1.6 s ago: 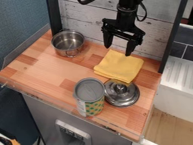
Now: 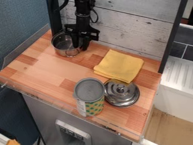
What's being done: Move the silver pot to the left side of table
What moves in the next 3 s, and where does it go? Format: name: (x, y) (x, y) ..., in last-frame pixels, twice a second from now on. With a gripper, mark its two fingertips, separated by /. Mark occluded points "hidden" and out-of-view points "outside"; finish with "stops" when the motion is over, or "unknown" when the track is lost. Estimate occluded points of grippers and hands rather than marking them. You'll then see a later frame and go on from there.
silver pot: (68, 44) (63, 41) (53, 44) (43, 56) (39, 68) (39, 69) (39, 69)
black robot gripper: (76, 48)/(84, 50) (76, 46)/(80, 48) (68, 46)/(72, 48) (59, 58)/(64, 60) (55, 70)/(60, 72) (52, 63)/(67, 66) (50, 59)/(71, 63)

